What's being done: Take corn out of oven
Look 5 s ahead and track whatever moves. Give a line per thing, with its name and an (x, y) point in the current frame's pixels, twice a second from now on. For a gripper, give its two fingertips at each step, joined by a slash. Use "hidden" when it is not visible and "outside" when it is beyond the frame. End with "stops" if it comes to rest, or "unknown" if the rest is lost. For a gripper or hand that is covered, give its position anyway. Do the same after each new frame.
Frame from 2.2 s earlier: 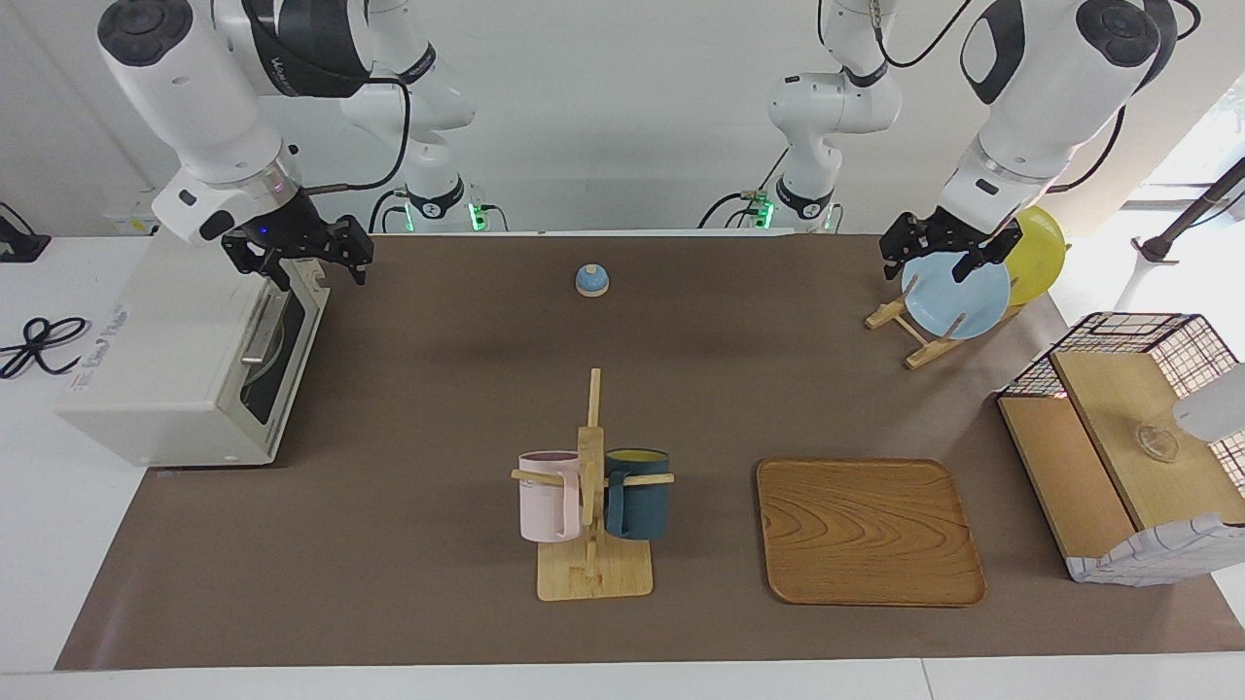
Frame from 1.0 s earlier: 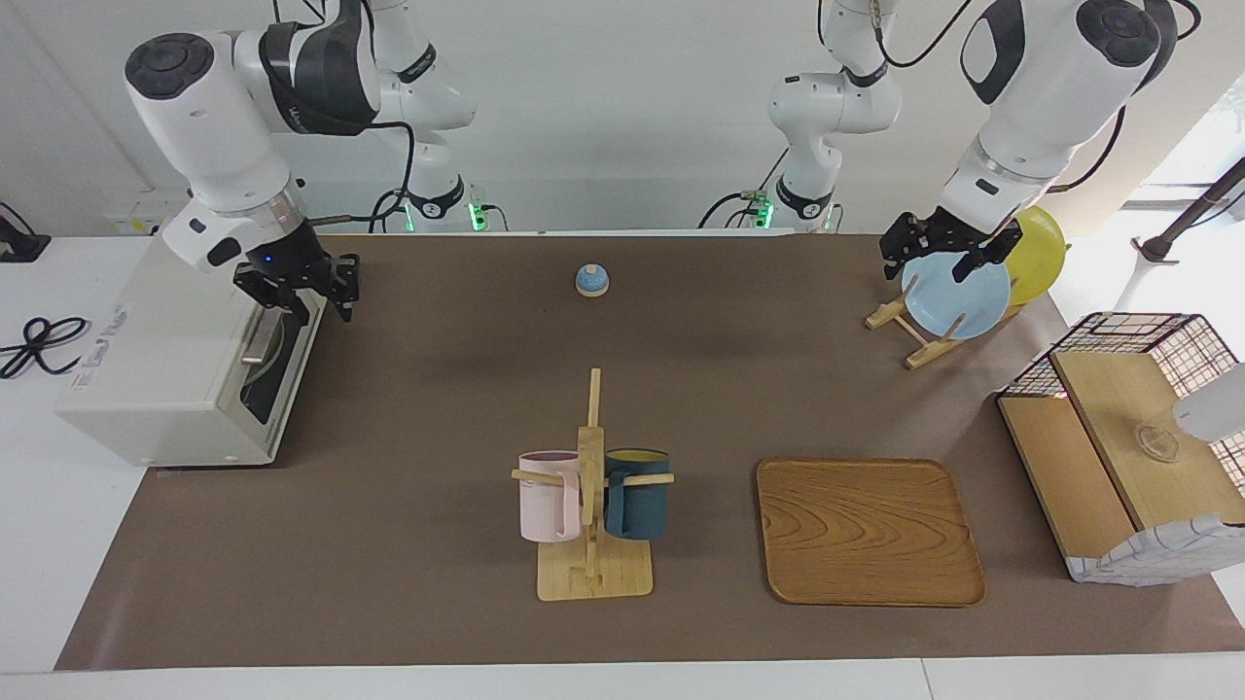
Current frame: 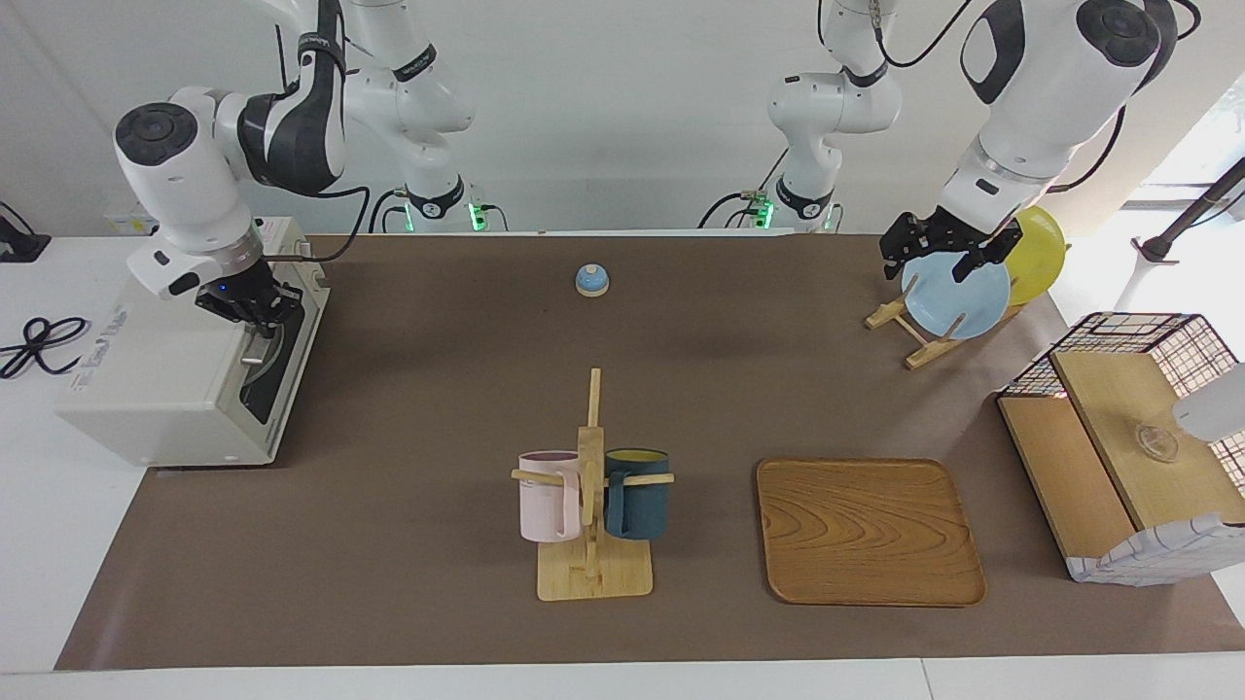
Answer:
oven door with glass window: (280, 358) (280, 358) (284, 358) (306, 360) (319, 366) (334, 374) (340, 381) stops
pale green plate: hidden hidden (259, 346) (259, 346) (263, 346) (270, 346) (275, 349) stops
yellow corn cob: hidden hidden (255, 342) (255, 342) (262, 342) (271, 342) (282, 344) stops
robot's right gripper: (267, 333)/(268, 333) (267, 333)/(268, 333) (290, 337)/(291, 337) (343, 355)/(343, 355) (372, 373)/(373, 373) (387, 386)/(387, 386) (394, 398)/(395, 397) (415, 394)/(416, 394) (385, 358)/(399, 359) (331, 343)/(353, 346) (325, 347)/(344, 349)

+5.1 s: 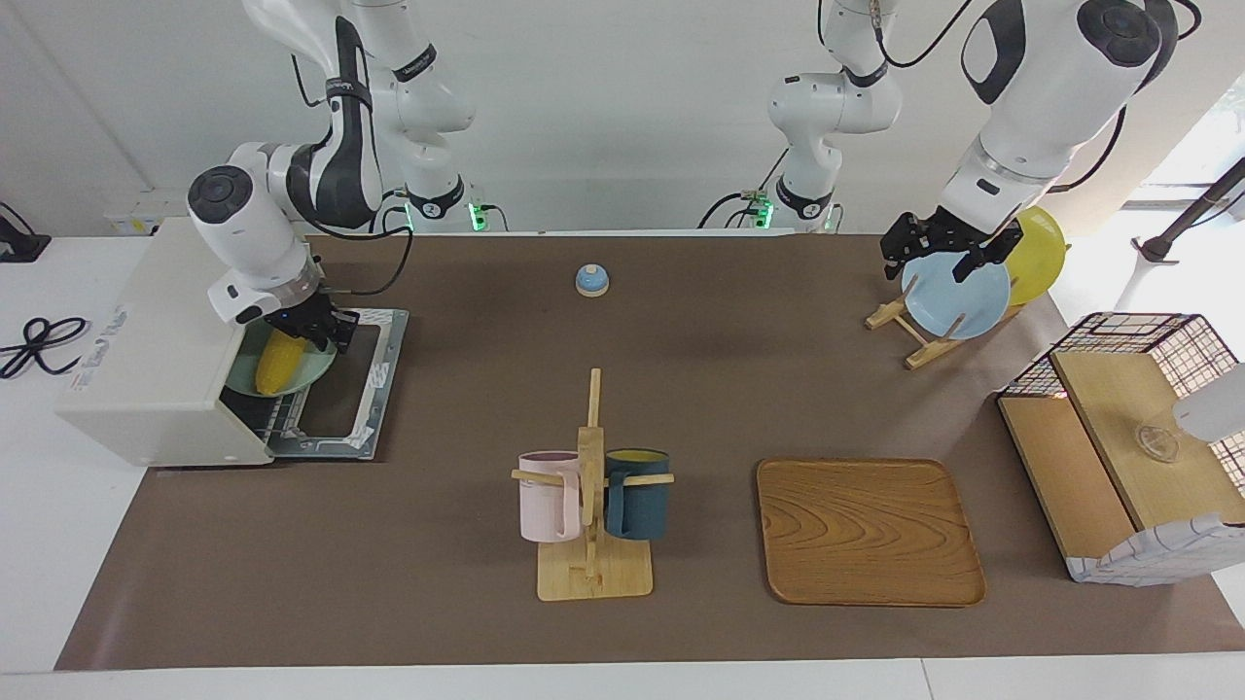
pale green plate: (284, 352) (282, 352) (308, 349) (389, 343) (509, 334) (630, 327) (655, 328) (650, 342) (642, 356) stops
yellow corn cob: (284, 350) (280, 350) (297, 347) (380, 341) (501, 332) (624, 323) (651, 325) (650, 338) (646, 352) stops
robot's left gripper: (894, 275)/(958, 276) (894, 275)/(958, 276) (894, 275)/(958, 276) (894, 275)/(958, 276) (894, 275)/(958, 276) (894, 275)/(958, 276) (894, 275)/(958, 276) (903, 276)/(966, 275) (903, 276)/(966, 275) (886, 282)/(951, 284) (764, 293)/(825, 307)
robot's right gripper: (323, 347)/(343, 349) (332, 346)/(335, 347) (356, 338)/(357, 338) (438, 334)/(439, 335) (565, 335)/(566, 335) (681, 327)/(682, 327) (709, 323)/(710, 323) (691, 346)/(692, 346) (681, 362)/(692, 362) (580, 361)/(580, 361) (473, 363)/(473, 363)

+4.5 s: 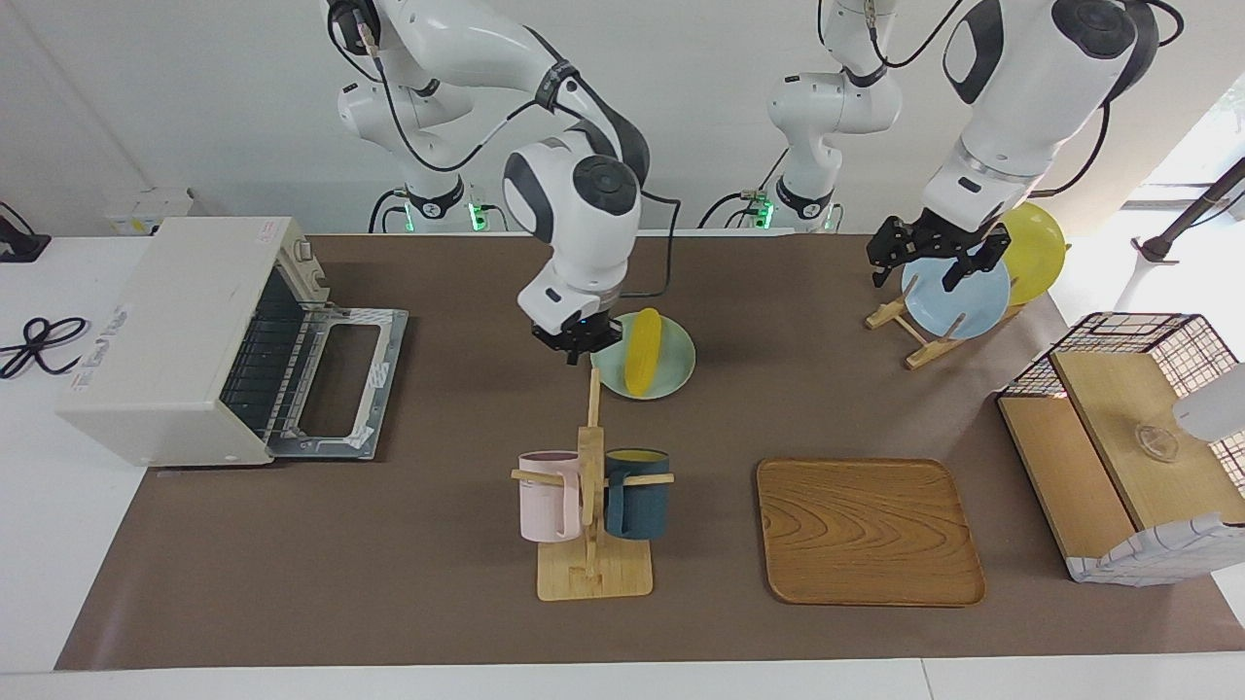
oven door with glass window: (340, 383) (340, 383) (340, 383) (339, 381) (322, 372) (286, 358) stops
yellow corn cob: (642, 352) (642, 352) (642, 352) (642, 352) (642, 352) (641, 353) (655, 358) (705, 369) (784, 412) (841, 494) (844, 522)
robot's left gripper: (882, 283)/(948, 285) (756, 294)/(816, 308) (654, 340)/(705, 358) (629, 359)/(677, 375) (617, 349)/(664, 365) (620, 345)/(665, 360) (630, 350)/(657, 359) (692, 359)/(724, 366) (800, 416)/(834, 417) (826, 494)/(859, 492) (829, 520)/(861, 519)
robot's right gripper: (571, 361)/(571, 361) (469, 363)/(470, 364) (410, 385)/(411, 385) (396, 384)/(397, 384) (381, 367)/(382, 367) (267, 321)/(268, 321) (267, 321)/(267, 321) (308, 290)/(309, 290) (367, 270)/(379, 269) (347, 269)/(393, 268) (324, 264)/(393, 264)

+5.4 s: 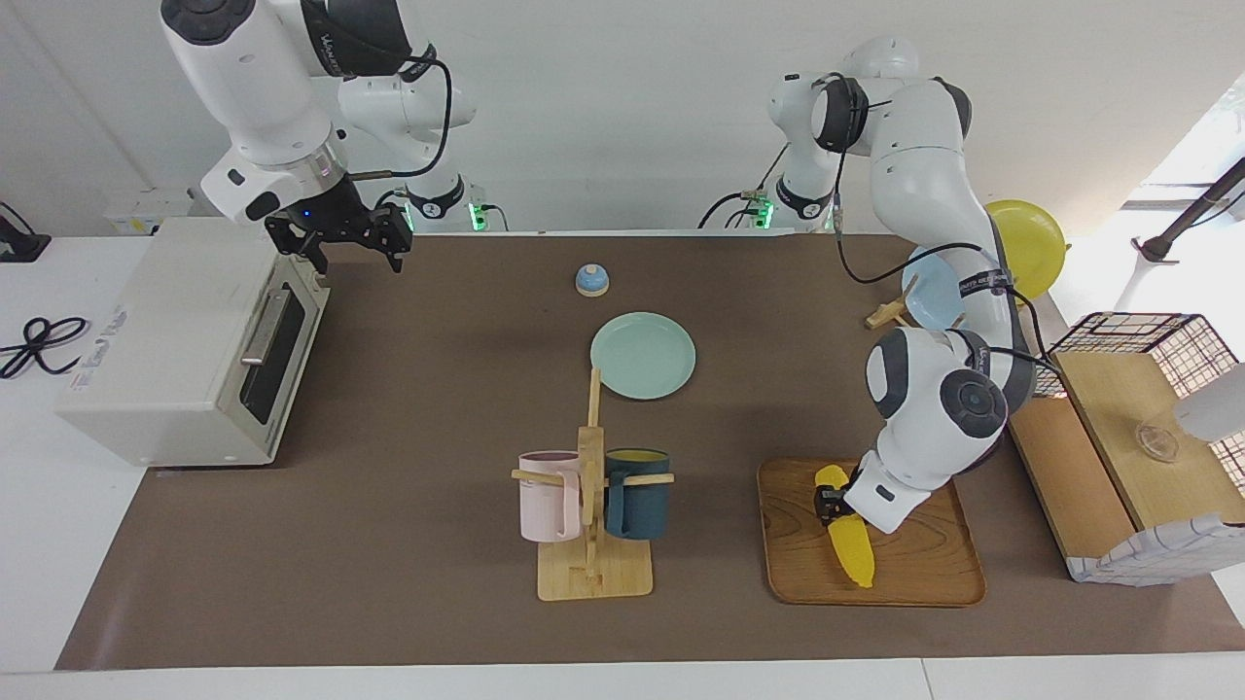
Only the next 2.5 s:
robot's left gripper: (831, 522)/(866, 522) (847, 510)/(906, 510) (903, 410)/(968, 408) (924, 291)/(988, 289) (917, 274)/(979, 271) (913, 275)/(975, 273)
robot's right gripper: (324, 270)/(393, 269) (304, 269)/(373, 270) (287, 269)/(356, 272) stops

